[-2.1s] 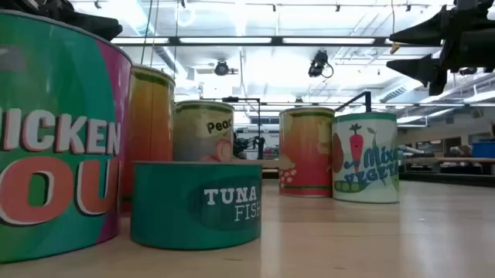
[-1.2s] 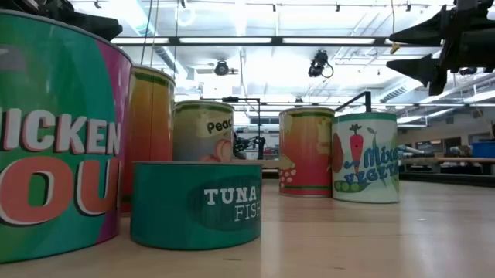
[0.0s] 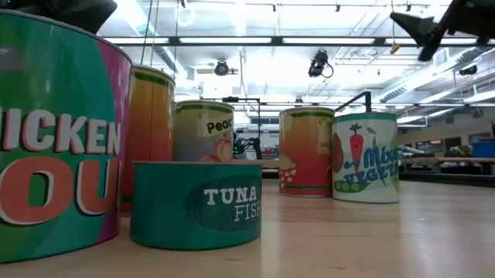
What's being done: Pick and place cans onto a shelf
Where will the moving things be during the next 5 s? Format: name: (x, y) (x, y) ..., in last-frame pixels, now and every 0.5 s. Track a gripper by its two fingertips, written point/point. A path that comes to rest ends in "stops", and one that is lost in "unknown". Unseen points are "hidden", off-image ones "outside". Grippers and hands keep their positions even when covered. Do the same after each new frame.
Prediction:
peaches can: (203, 152) (203, 152) (203, 152) (203, 152) (203, 152) (203, 152) (215, 139) (246, 107) (284, 121) hidden hidden
robot's left gripper: (117, 7)/(113, 2) outside outside outside stops
robot's right gripper: outside/(388, 14) outside/(350, 18) (314, 36)/(311, 53) (276, 59)/(272, 76) (238, 97)/(228, 108) (219, 124)/(205, 126) (208, 123)/(199, 125) (248, 81)/(241, 88) (282, 110)/(287, 110) (299, 126)/(307, 127) (306, 127)/(314, 125)

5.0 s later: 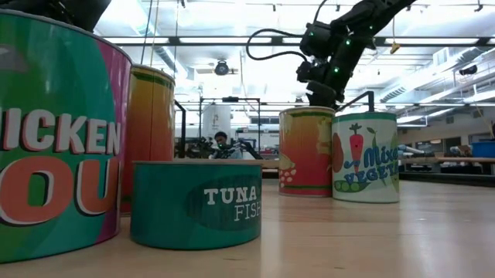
red and yellow corn can: (307, 152) (307, 152) (307, 152) (307, 152) (307, 152) (307, 153) (308, 153) (309, 150) (311, 132) (305, 125) (301, 133)
robot's right gripper: (306, 127)/(314, 125) (287, 110)/(297, 107) (294, 131)/(303, 121) (277, 118)/(283, 113) (264, 89)/(260, 100) (284, 130)/(266, 126) (320, 142)/(288, 137) (310, 142)/(297, 144) (318, 106)/(294, 107) (309, 116)/(294, 116) (310, 120)/(293, 118)

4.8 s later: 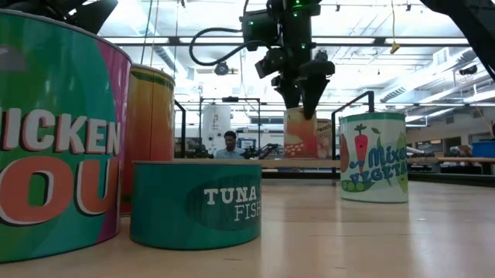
red and yellow corn can: (300, 133) (301, 134) (302, 135) (302, 135) (302, 135) (299, 136) (293, 137) stops
robot's left gripper: (118, 5)/outside (118, 5)/outside (118, 5)/outside (118, 5)/outside (119, 6)/outside (119, 6)/outside (119, 6)/outside (119, 7)/outside (119, 7)/outside (119, 7)/outside (107, 40)/(84, 24)
robot's right gripper: (307, 119)/(291, 119) (320, 118)/(302, 112) (288, 100)/(279, 97) (291, 104)/(289, 102) (307, 99)/(298, 88) (317, 127)/(303, 109) (312, 128)/(301, 109) (291, 119)/(283, 101) (288, 123)/(282, 106) (267, 106)/(262, 92) (223, 57)/(225, 64)

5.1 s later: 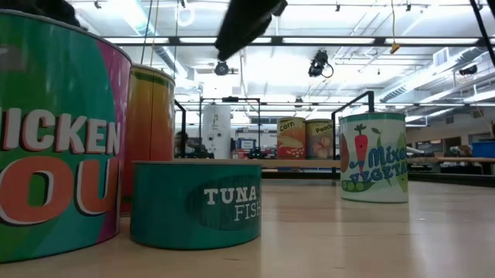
mixed vegetables can: (374, 158) (374, 158) (374, 158) (374, 158) (374, 158) (383, 158) (375, 156) (310, 122) (296, 128) (297, 137) (298, 138)
robot's left gripper: (107, 54)/(86, 38) (68, 62)/(40, 43) outside outside outside outside outside outside outside outside outside
robot's right gripper: (216, 47)/(219, 58) (220, 46)/(225, 62) (214, 49)/(224, 73) (320, 85)/(301, 90) (356, 112)/(325, 113) (396, 155)/(352, 145) (392, 169)/(356, 161) (298, 116)/(286, 113) (295, 131)/(288, 127) (298, 142)/(293, 136) (301, 142)/(294, 132)

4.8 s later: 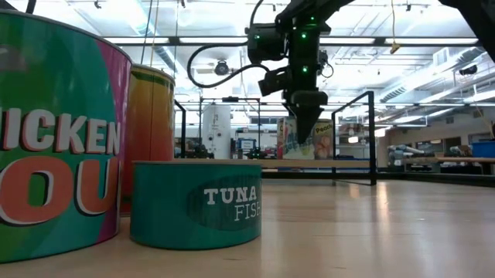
robot's left gripper: outside outside outside outside outside (61, 138)/(37, 133) (69, 140)/(49, 135) (53, 145)/(29, 138) stops
robot's right gripper: (300, 143)/(294, 135) (301, 141)/(292, 130) (302, 141)/(293, 127) (301, 137)/(290, 120) (298, 121)/(290, 102) (219, 77)/(227, 80) (165, 57)/(178, 69) (118, 78)/(127, 84) (131, 102)/(133, 102) (134, 110)/(136, 110) (141, 137)/(143, 135)

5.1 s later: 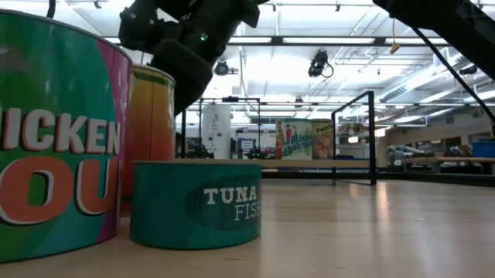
green oranges can: hidden (170, 134) (225, 97) (270, 106) (315, 119) (333, 127) (332, 131) stops
robot's right gripper: (137, 135)/(141, 133) (154, 119)/(168, 126) (208, 84)/(226, 89) (282, 98)/(298, 97) (317, 117)/(333, 109) (318, 124)/(331, 117) (318, 128)/(333, 120) (318, 129)/(333, 121) (318, 129)/(332, 120) (317, 122)/(325, 112) (309, 111)/(313, 95)

